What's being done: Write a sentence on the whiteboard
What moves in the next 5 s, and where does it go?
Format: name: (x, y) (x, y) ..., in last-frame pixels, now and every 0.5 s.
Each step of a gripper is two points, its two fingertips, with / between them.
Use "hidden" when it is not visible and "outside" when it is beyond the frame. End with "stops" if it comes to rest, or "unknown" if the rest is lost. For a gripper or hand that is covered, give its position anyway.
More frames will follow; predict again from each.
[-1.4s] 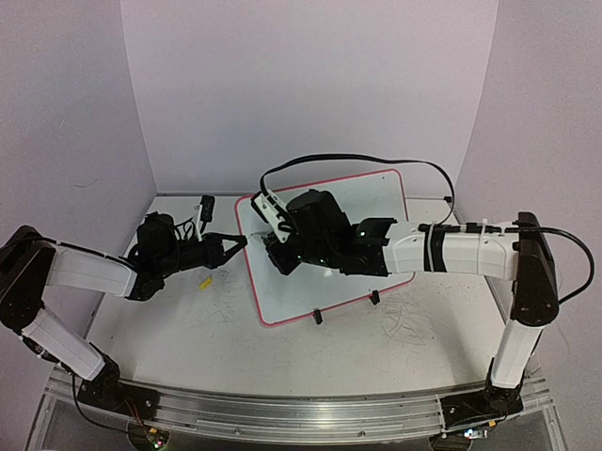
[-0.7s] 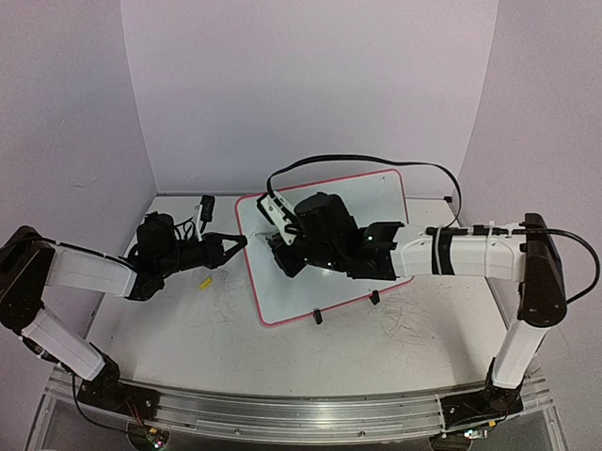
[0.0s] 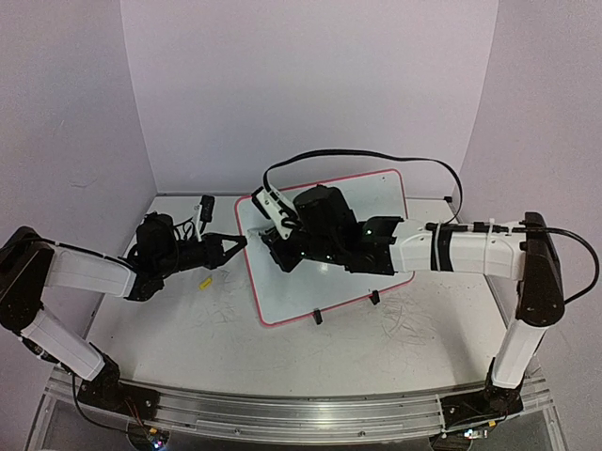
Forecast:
whiteboard marker: (264, 236) (264, 240) (263, 243) (263, 243) (264, 248) (266, 256) (267, 255) (268, 248) (267, 250) (269, 249) (277, 242)
right gripper: (262, 232)/(261, 237) (261, 236)/(260, 241) (261, 240)/(260, 244) (261, 240)/(260, 245) (262, 245)/(260, 250) (263, 254)/(262, 258) (265, 253)/(263, 257) (265, 246)/(263, 250) (264, 247)/(263, 251) (267, 246)/(265, 250) (275, 239)/(273, 244)

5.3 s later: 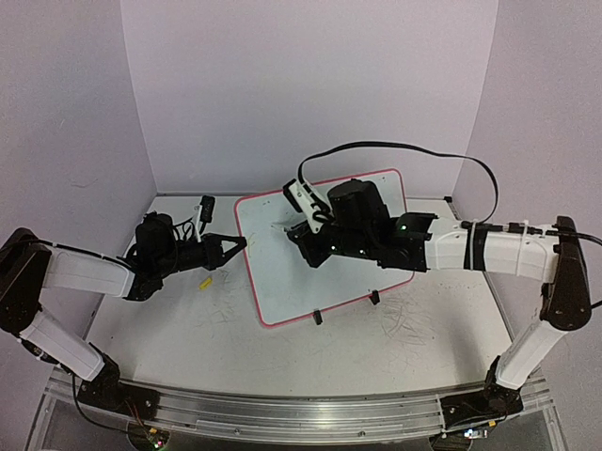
whiteboard marker: (290, 232) (283, 248) (280, 247) (278, 247) (278, 247) (278, 247) (275, 247) (274, 250) (275, 254) (276, 256) (276, 249)
right gripper: (288, 229)/(286, 234) (280, 245)/(279, 250) (278, 244)/(277, 249) (276, 244)/(275, 249) (276, 244)/(275, 249) (276, 244)/(275, 249) (273, 245)/(272, 249) (271, 247)/(270, 252) (272, 251)/(271, 256) (274, 254)/(273, 258) (274, 246)/(273, 251)

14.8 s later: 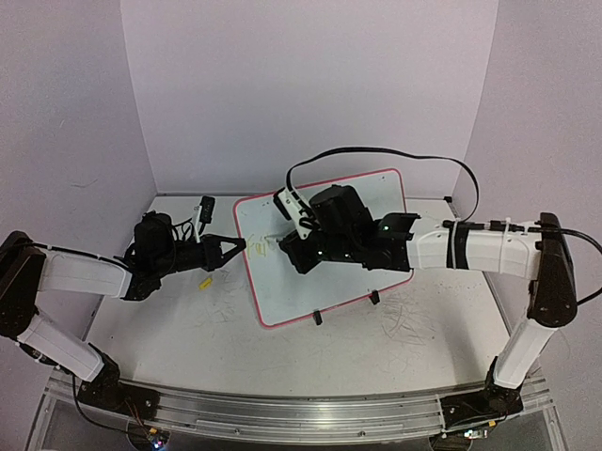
whiteboard marker: (281, 241) (281, 244) (285, 244) (289, 239) (287, 234) (287, 236) (289, 245) (290, 251) (291, 253) (291, 249) (291, 244)
right gripper: (279, 239)/(278, 243) (279, 241)/(278, 246) (283, 242)/(282, 246) (287, 236)/(286, 240) (285, 231)/(284, 235) (285, 232)/(284, 237) (287, 242)/(286, 247) (288, 248)/(287, 253) (289, 251)/(288, 255) (289, 246)/(287, 251) (289, 241)/(287, 246)

